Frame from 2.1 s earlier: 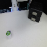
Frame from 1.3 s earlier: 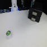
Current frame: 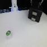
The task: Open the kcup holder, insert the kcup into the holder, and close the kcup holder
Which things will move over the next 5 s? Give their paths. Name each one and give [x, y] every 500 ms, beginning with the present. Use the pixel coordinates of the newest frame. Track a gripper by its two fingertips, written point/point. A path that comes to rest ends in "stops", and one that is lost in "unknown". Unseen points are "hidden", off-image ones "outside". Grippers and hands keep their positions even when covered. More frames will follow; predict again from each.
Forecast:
black k-cup holder drawer with silver handle: [35, 13] [35, 13] [35, 13] [35, 13] [35, 13] [35, 13] [35, 13] [35, 13] [35, 13] [35, 13] [35, 14]
robot gripper with teal finger pads: [32, 6]/[38, 8] [33, 8]/[39, 10] [33, 10]/[39, 12] [33, 10]/[39, 12] [33, 10]/[38, 12] [32, 12]/[37, 14] [32, 13]/[37, 15] [32, 13]/[37, 15] [32, 14]/[37, 15] [32, 15]/[37, 16] [32, 16]/[36, 18]

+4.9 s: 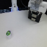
black k-cup holder drawer with silver handle: [35, 14] [35, 15] [35, 16] [34, 17] [34, 17] stops
robot gripper with teal finger pads: [32, 16]/[37, 17] [31, 18]/[36, 19] [30, 20]/[36, 21] [30, 21]/[36, 23] [29, 22]/[35, 25] [28, 23]/[35, 27] [25, 23]/[33, 29] [22, 23]/[28, 32] [19, 24]/[21, 34] [15, 24]/[16, 35] [12, 26]/[12, 36]

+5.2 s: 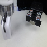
white k-cup with green lid: hidden [9, 35] [9, 35] [9, 35] [10, 32] [11, 29] [12, 26] [17, 17] [24, 9] [30, 6] [34, 6]
robot gripper with teal finger pads: [11, 26]/[10, 37] [9, 29]/[8, 40] [9, 29]/[8, 40] [9, 30]/[8, 41] [10, 28]/[9, 37] [11, 26]/[11, 33] [12, 24]/[12, 29] [17, 15]/[19, 18] [23, 8]/[26, 11] [28, 5]/[32, 7] [32, 5]/[36, 7]

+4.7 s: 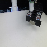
white k-cup with green lid: [31, 6] [35, 6] [37, 7] [36, 10] [35, 12] [35, 12] [35, 12] [35, 12] [35, 12] [35, 11] [35, 11]
robot gripper with teal finger pads: [30, 5]/[34, 7] [33, 5]/[37, 7] [34, 5]/[39, 7] [34, 8]/[39, 10] [34, 10]/[38, 12] [34, 10]/[38, 12] [34, 10]/[38, 12] [34, 11]/[38, 12] [34, 11]/[38, 13] [33, 10]/[37, 12] [33, 10]/[37, 12]

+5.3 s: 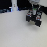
white k-cup with green lid: [35, 11] [35, 13] [34, 14] [34, 15] [34, 15] [34, 15] [34, 15] [34, 15] [34, 15] hidden hidden
robot gripper with teal finger pads: [33, 10]/[37, 12] [33, 11]/[37, 13] [32, 13]/[36, 15] [32, 13]/[37, 15] [32, 12]/[39, 15] [32, 11]/[39, 13] [31, 12]/[39, 14] [29, 16]/[38, 18] [29, 20]/[38, 23] [29, 23]/[37, 25] [29, 24]/[37, 24]

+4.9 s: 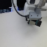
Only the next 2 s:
black k-cup holder drawer with silver handle: [34, 17] [34, 17] [35, 16] [35, 14] [35, 13]
robot gripper with teal finger pads: [29, 24]/[36, 25] [31, 23]/[38, 23] [33, 22]/[39, 21] [35, 19]/[40, 18] [36, 17]/[40, 15]

